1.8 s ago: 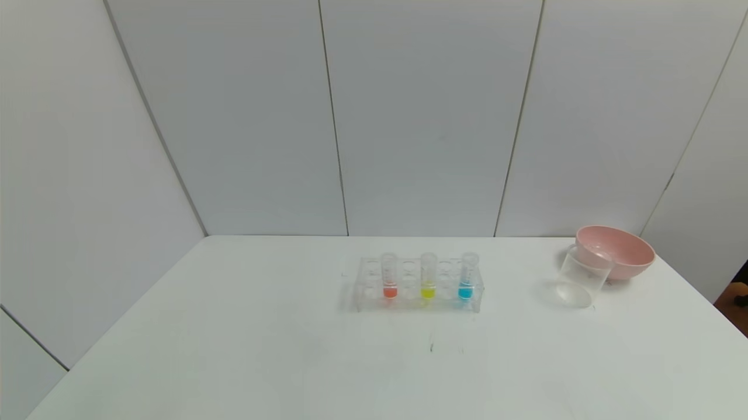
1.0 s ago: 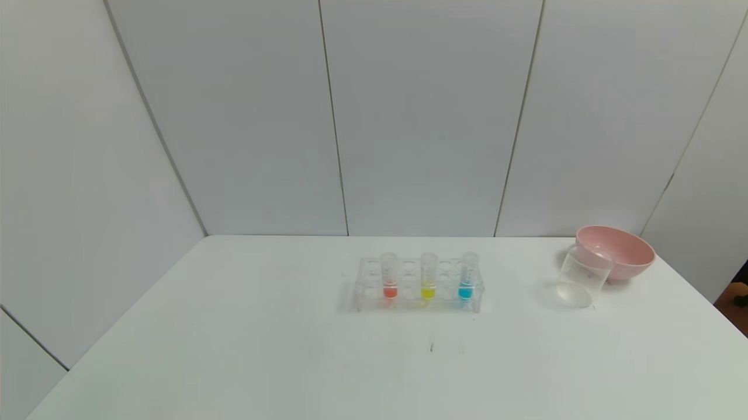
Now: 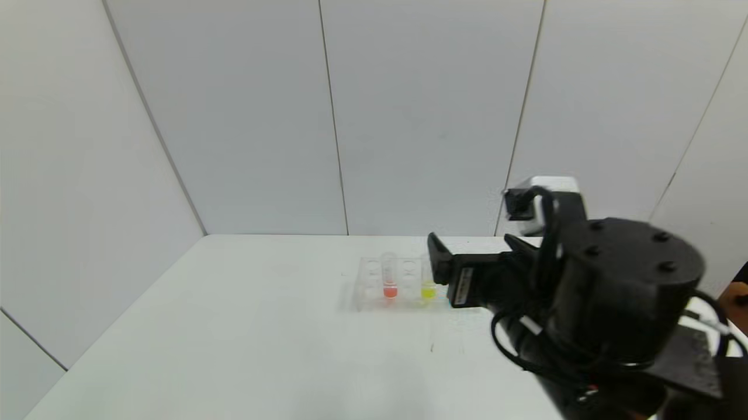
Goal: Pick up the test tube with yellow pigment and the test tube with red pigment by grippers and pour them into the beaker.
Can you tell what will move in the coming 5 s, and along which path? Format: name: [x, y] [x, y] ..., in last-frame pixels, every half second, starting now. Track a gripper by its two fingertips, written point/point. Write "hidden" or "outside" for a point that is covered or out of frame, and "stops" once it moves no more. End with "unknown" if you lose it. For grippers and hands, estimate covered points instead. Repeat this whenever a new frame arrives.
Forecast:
test tube with red pigment: [389, 278] hidden hidden hidden hidden hidden hidden hidden hidden [536, 189] [617, 188]
robot's right gripper: [433, 240]/[505, 240] [370, 270]/[434, 270] [357, 273]/[413, 272] [356, 276]/[407, 273] [365, 272]/[397, 271] [374, 272]/[388, 271] [375, 261]/[389, 261] [376, 233]/[391, 233] [425, 196]/[442, 196] [527, 177]/[542, 178] [612, 179]/[626, 178]

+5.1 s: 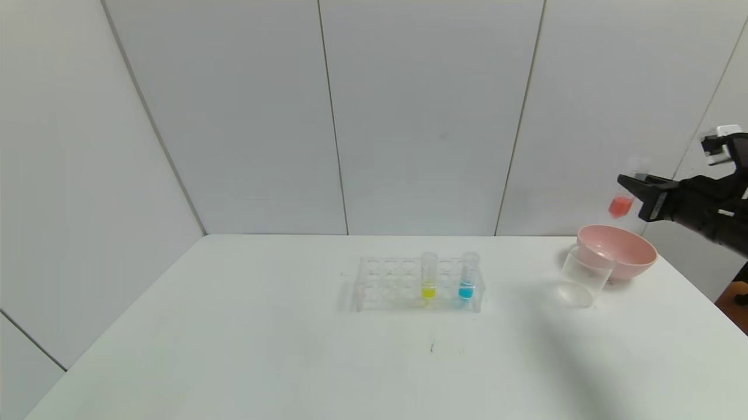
test tube with red pigment: [629, 188] [638, 199] [646, 210] [642, 214] [637, 217] [635, 214] [635, 211] [635, 209] [636, 203] [637, 190] [638, 178]
robot's right gripper: [622, 181]/[636, 179] [649, 208]/[662, 200] [638, 216]/[649, 204] [632, 223]/[640, 210] [629, 224]/[636, 210] [625, 219]/[632, 206] [625, 218]/[631, 205] [625, 217]/[630, 204] [626, 214]/[631, 201] [628, 206]/[633, 193] [630, 192]/[638, 179]

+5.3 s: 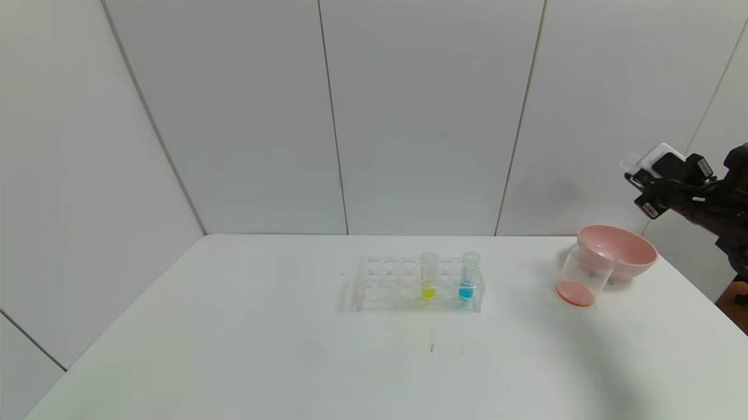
test tube with red pigment: [638, 171] [637, 193] [630, 217] [611, 238] [600, 249] [600, 249] hidden [600, 249] stops
robot's right gripper: [630, 176]/[643, 166] [627, 198]/[641, 196] [622, 209]/[639, 208] [619, 207]/[655, 205] [610, 151]/[656, 156] [548, 194]/[605, 198] [472, 278]/[535, 271] [421, 295]/[478, 287] [402, 283]/[452, 276] [409, 273]/[455, 268] [424, 273]/[444, 271]

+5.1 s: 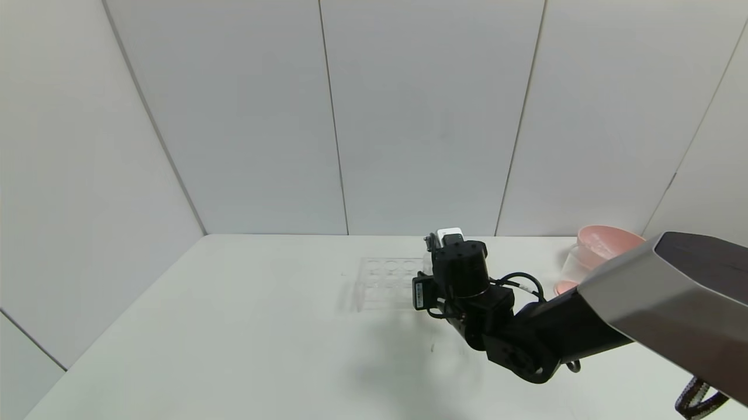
test tube with yellow pigment: hidden hidden hidden [554, 185] [647, 181] [662, 189] [646, 202] [638, 213] [634, 221] [630, 221] [628, 220]
robot's right gripper: [427, 273]/[441, 271] [430, 260]/[443, 258] [454, 211]/[468, 210] [550, 176]/[563, 176] [647, 181]/[660, 178] [653, 197]/[664, 189] [635, 200]/[644, 188] [631, 218]/[638, 206] [631, 225]/[636, 213] [625, 222]/[629, 210] [626, 223]/[629, 211]

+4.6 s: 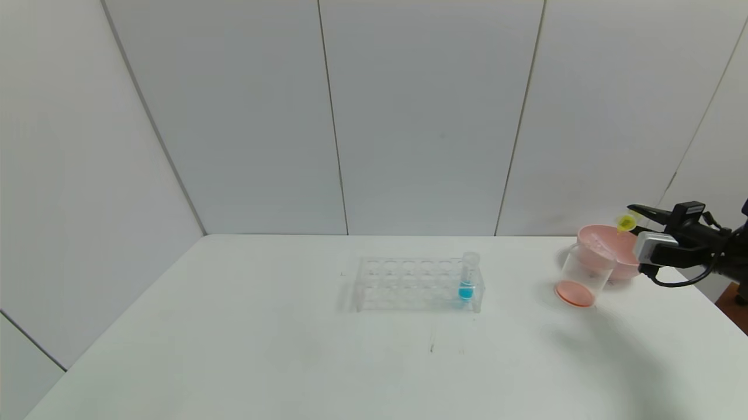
test tube with yellow pigment: [629, 220] [628, 220] [630, 216] [631, 212] [630, 209] [631, 202] [634, 201] [633, 206] [626, 208] [625, 254] [624, 258]
robot's right gripper: [625, 222]/[629, 210] [625, 223]/[629, 211] [624, 218]/[628, 207] [622, 216]/[625, 204] [622, 215]/[624, 203] [625, 211]/[628, 199] [627, 198]/[637, 188] [623, 197]/[634, 199] [620, 203]/[631, 205] [618, 210]/[646, 214] [640, 178]/[682, 182]

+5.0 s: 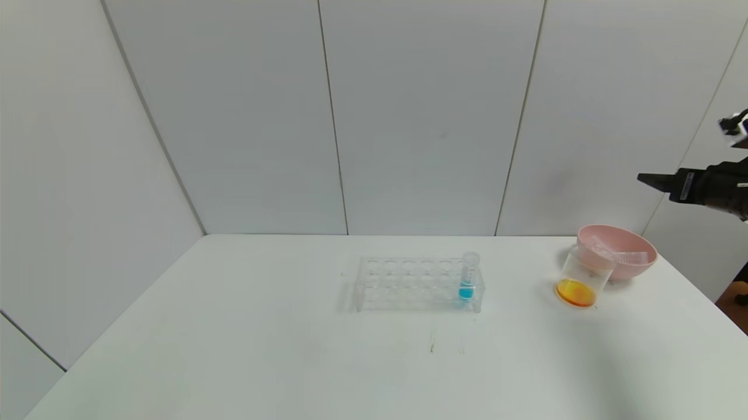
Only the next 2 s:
robot's right gripper: [640, 178]/[682, 182] outside outside outside outside

